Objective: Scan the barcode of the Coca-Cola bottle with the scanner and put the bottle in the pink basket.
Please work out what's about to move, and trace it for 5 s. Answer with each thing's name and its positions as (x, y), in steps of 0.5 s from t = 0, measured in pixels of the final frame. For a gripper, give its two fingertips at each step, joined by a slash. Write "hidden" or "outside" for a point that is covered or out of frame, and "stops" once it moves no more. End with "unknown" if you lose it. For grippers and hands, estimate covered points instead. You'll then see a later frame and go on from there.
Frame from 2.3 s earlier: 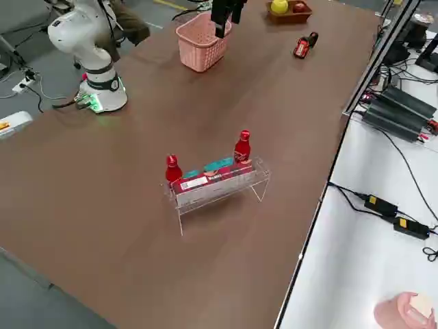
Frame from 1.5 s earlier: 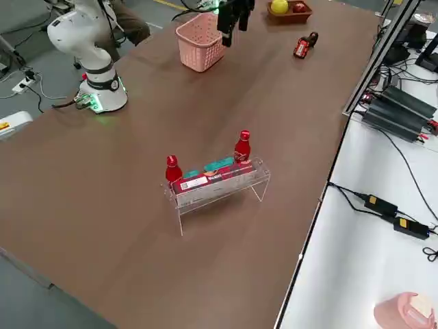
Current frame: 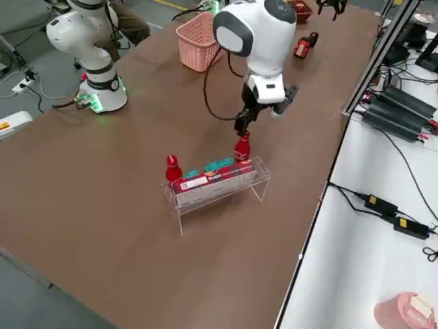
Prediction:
red Coca-Cola bottle: (242, 152) (242, 152) (242, 152) (242, 152) (242, 152) (242, 152) (242, 138) (242, 120) (259, 83) (275, 46) (282, 44)
red and black barcode scanner: (305, 45) (305, 45) (305, 45) (305, 45) (305, 45) (305, 45) (308, 43) (311, 41) (318, 30) (325, 20) (322, 19)
left gripper: (240, 135)/(253, 120) (241, 138)/(251, 123) (241, 140)/(250, 127) (240, 141)/(249, 129) (239, 142)/(248, 131) (240, 143)/(246, 134) (241, 127)/(246, 119) (241, 107)/(246, 100) (258, 70)/(262, 64) (274, 33)/(278, 27) (279, 34)/(283, 28)
right gripper: (319, 14)/(334, 20) (312, 24)/(327, 30) (307, 32)/(321, 38) (306, 35)/(319, 40) (304, 37)/(317, 43) (305, 39)/(315, 43) (308, 37)/(316, 41) (311, 34)/(319, 38) (317, 24)/(326, 28) (323, 14)/(333, 17) (320, 14)/(330, 17)

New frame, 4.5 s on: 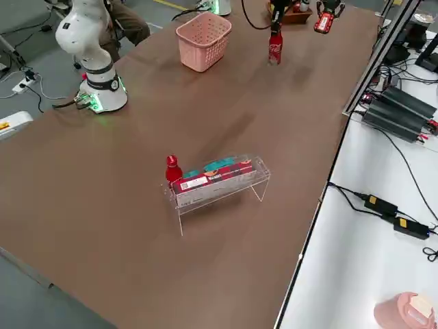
red Coca-Cola bottle: (275, 46) (282, 44) (288, 43) (295, 41) (295, 42) (295, 42) (289, 40) (262, 27) (242, 23) (227, 24) (213, 25)
red and black barcode scanner: (325, 20) (322, 19) (319, 19) (315, 19) (315, 19) (315, 19) (316, 18) (317, 17) (316, 23) (312, 33) (309, 43)
left gripper: (274, 33)/(278, 27) (279, 34)/(283, 28) (284, 34)/(288, 28) (288, 35)/(294, 29) (288, 36)/(294, 30) (288, 36)/(294, 30) (283, 34)/(289, 28) (261, 18)/(265, 13) (243, 12)/(247, 7) (229, 12)/(232, 8) (214, 12)/(218, 8)
right gripper: (323, 14)/(333, 17) (320, 14)/(330, 17) (317, 13)/(327, 17) (314, 13)/(324, 17) (314, 13)/(324, 17) (314, 13)/(324, 17) (314, 13)/(325, 17) (315, 12)/(326, 16) (313, 17)/(324, 20) (310, 26)/(320, 29) (307, 35)/(315, 38)

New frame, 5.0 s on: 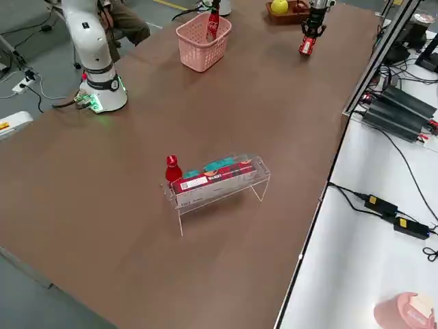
red Coca-Cola bottle: (213, 25) (213, 27) (213, 29) (214, 33) (215, 37) (214, 39) stops
left gripper: (214, 12)/(218, 8) (214, 14)/(217, 10) (214, 16)/(217, 11) (214, 18)/(220, 10) (214, 20)/(223, 9) (222, 23)/(233, 11) (233, 26)/(245, 13) (235, 29)/(249, 16) (224, 31)/(241, 18) (214, 34)/(233, 21) (216, 38)/(234, 25)

